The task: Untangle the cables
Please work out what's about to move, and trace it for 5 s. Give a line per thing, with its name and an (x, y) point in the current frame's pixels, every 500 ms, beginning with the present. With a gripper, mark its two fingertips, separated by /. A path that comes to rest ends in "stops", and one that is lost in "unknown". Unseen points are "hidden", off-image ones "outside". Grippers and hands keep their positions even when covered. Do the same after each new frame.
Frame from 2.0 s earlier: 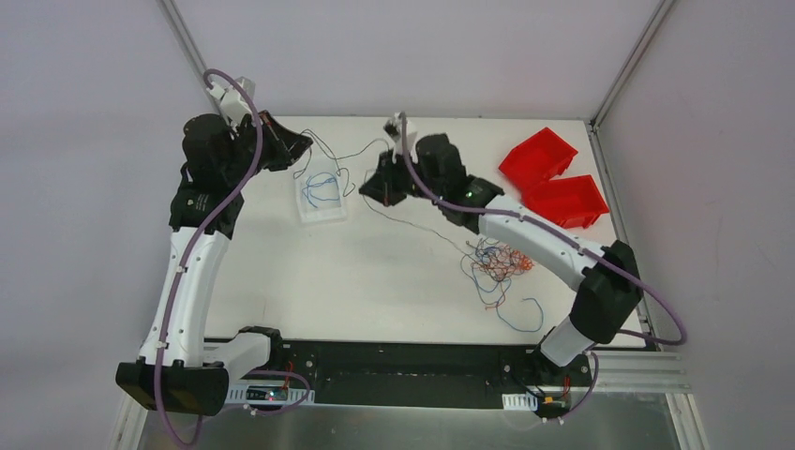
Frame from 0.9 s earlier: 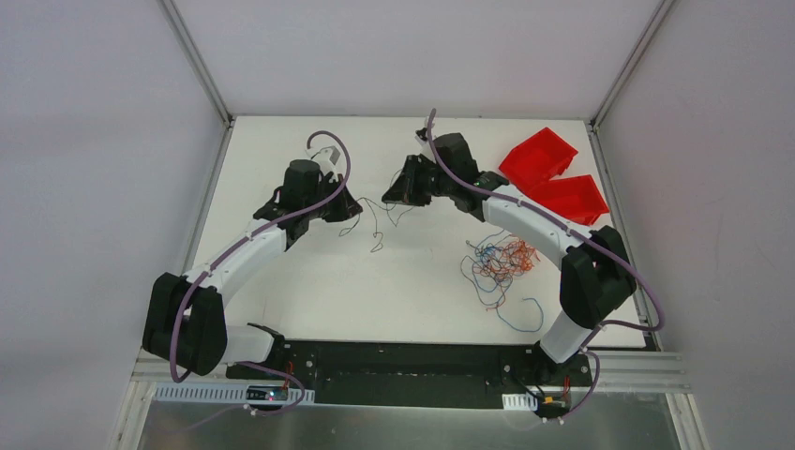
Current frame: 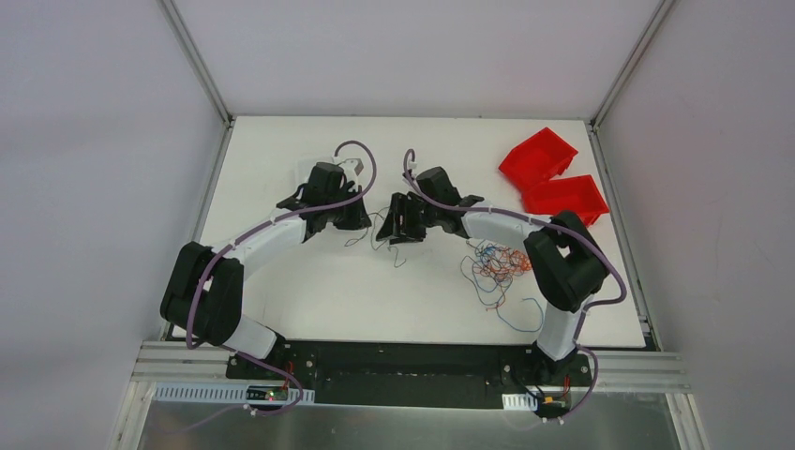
thin black cable: (379, 235) (401, 217) (472, 178) (502, 147) (492, 156) (470, 178) (461, 185) stops
robot's left gripper: (371, 222)/(371, 222) (348, 211)/(374, 213) (334, 198)/(365, 199) (337, 201)/(367, 202) (355, 208)/(382, 207) (360, 207)/(387, 206) stops
robot's right gripper: (378, 238)/(389, 240) (400, 219)/(400, 219) (484, 139)/(484, 139) (532, 98)/(532, 98) (502, 160)/(502, 161) (471, 163)/(495, 174) (469, 170)/(497, 184) (469, 175)/(493, 194) (474, 180)/(475, 181) (461, 184)/(465, 188) (441, 172)/(469, 169)

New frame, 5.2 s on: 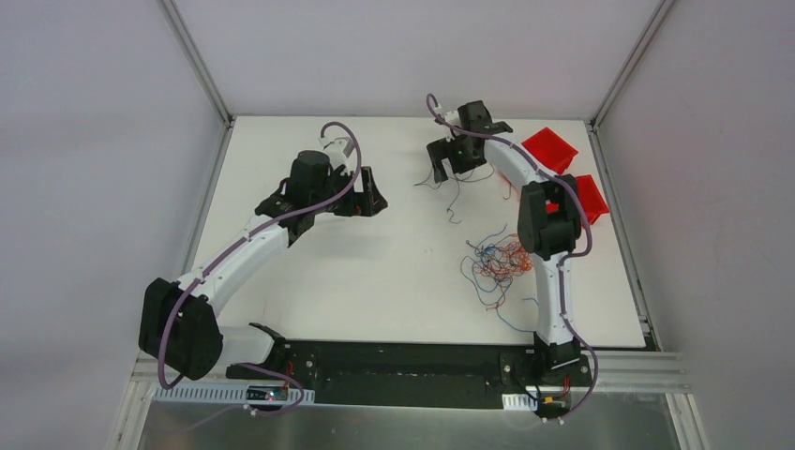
thin black cable: (460, 184) (460, 181) (457, 186) (443, 194) (453, 162) (499, 99) (551, 81) (592, 103) (610, 115) (609, 137) (603, 171)
robot's right gripper: (438, 180)/(463, 169) (445, 181)/(467, 168) (460, 184)/(462, 183) (433, 210)/(433, 210) (447, 142)/(447, 142) (511, 58)/(511, 58) (570, 50)/(570, 50) (594, 99)/(594, 99) (631, 95)/(631, 95) (607, 147)/(607, 147) (612, 179)/(612, 179)

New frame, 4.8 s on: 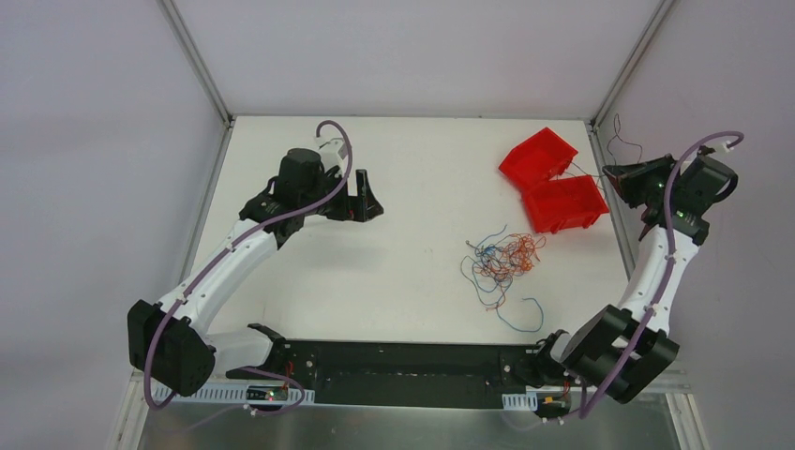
thin black cable: (604, 162) (602, 191) (593, 174) (580, 163) (575, 186) (564, 203) (558, 205) (558, 203) (556, 201) (555, 200) (538, 202)
robot's right gripper: (607, 168)/(607, 168) (608, 195)/(608, 195) (593, 173)/(593, 173) (579, 162)/(579, 162) (569, 205)/(569, 205) (588, 205)/(588, 205) (574, 202)/(583, 208) (566, 165)/(581, 174) (537, 176)/(552, 179) (551, 179)/(559, 180) (554, 184)/(554, 184)

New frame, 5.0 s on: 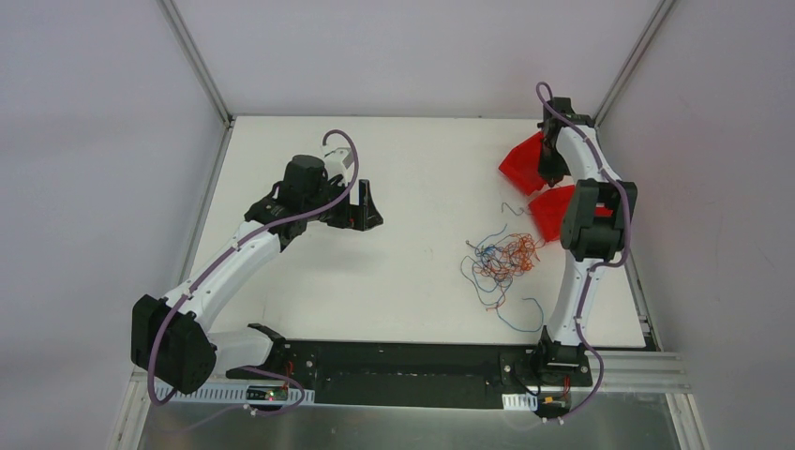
thin black cable: (538, 201) (548, 211) (555, 214) (556, 223) (558, 224) stops
tangle of orange, blue and black cables: (501, 266) (501, 266) (501, 266) (501, 266) (501, 266) (501, 266) (501, 266) (499, 266) (471, 262) (453, 262) (441, 262)
robot's left gripper: (356, 214)/(383, 219) (355, 215)/(382, 219) (355, 215)/(382, 220) (364, 222)/(390, 226) (384, 237)/(411, 244) (409, 254)/(436, 260) (443, 262)/(468, 270) (468, 263)/(470, 263) (414, 247)/(414, 247) (389, 250)/(389, 250) (378, 262)/(378, 262)
robot's right gripper: (554, 184)/(554, 184) (567, 191)/(567, 191) (578, 219)/(578, 219) (569, 223)/(578, 230) (559, 189)/(585, 210) (516, 229)/(540, 248) (511, 248)/(533, 269) (505, 257)/(525, 279) (495, 252)/(514, 273) (462, 266)/(486, 278) (450, 260)/(471, 272)

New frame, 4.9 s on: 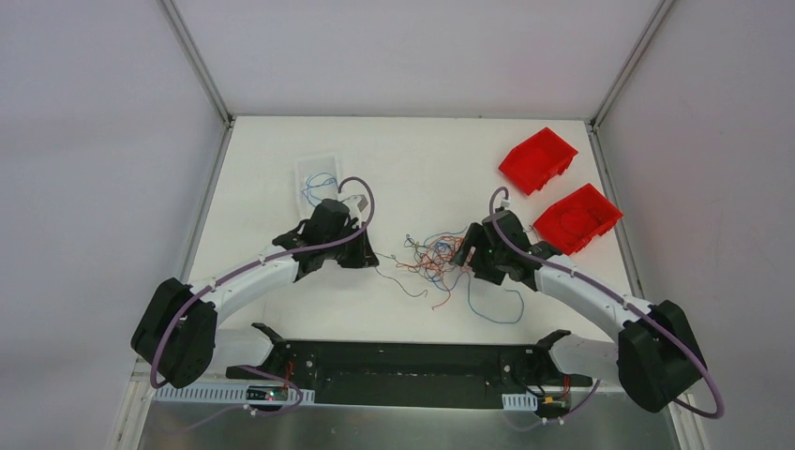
tangle of orange, blue and black cables: (441, 262) (440, 262) (439, 262) (419, 258) (410, 257) (409, 257) (409, 257) (410, 255) (406, 250) (396, 244) (393, 254)
robot's left gripper: (378, 261)/(378, 261) (377, 262)/(377, 262) (375, 262)/(375, 262) (350, 252)/(350, 252) (340, 251)/(340, 251) (343, 258)/(343, 258) (344, 258)/(344, 258) (339, 255)/(339, 255) (320, 252)/(320, 252) (291, 253)/(291, 253) (295, 249)/(300, 245)
robot's right gripper: (451, 261)/(474, 273) (453, 256)/(473, 266) (455, 248)/(473, 256) (481, 240)/(481, 240) (464, 238)/(489, 252) (430, 246)/(451, 259) (426, 243)/(438, 250) (456, 236)/(456, 236) (529, 186)/(529, 186) (568, 143)/(568, 143) (503, 198)/(506, 201)

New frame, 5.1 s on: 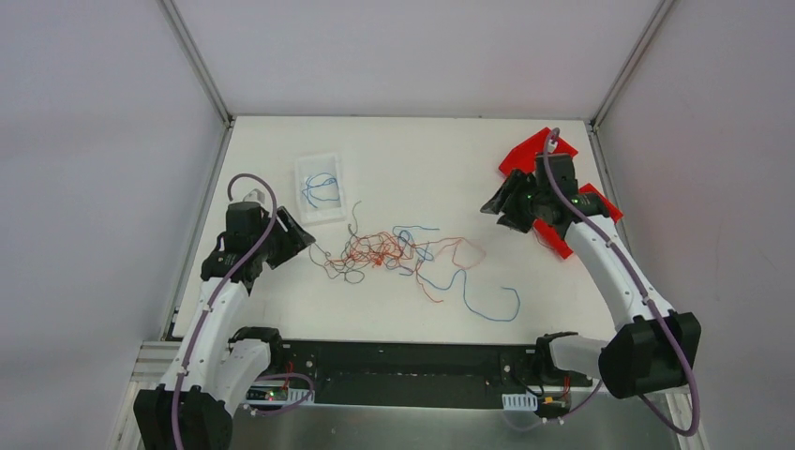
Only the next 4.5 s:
tangle of orange, blue and black cables: (394, 259) (396, 262) (396, 262) (396, 262) (401, 257) (413, 244) (401, 238) (388, 236) (398, 234) (395, 232)
robot's left gripper: (296, 248)/(312, 238) (336, 241)/(363, 238) (358, 244)/(381, 243) (378, 246)/(392, 245) (369, 238)/(369, 238) (323, 232)/(323, 232) (292, 235)/(292, 235) (293, 241)/(294, 240) (327, 226)/(360, 223) (373, 203)/(400, 211)
robot's right gripper: (483, 209)/(498, 219) (426, 233)/(447, 235) (414, 243)/(428, 238) (415, 249)/(422, 246) (425, 245)/(425, 245) (507, 191)/(507, 191) (552, 161)/(552, 161) (559, 150)/(559, 150) (521, 136)/(521, 136) (508, 98)/(508, 98)

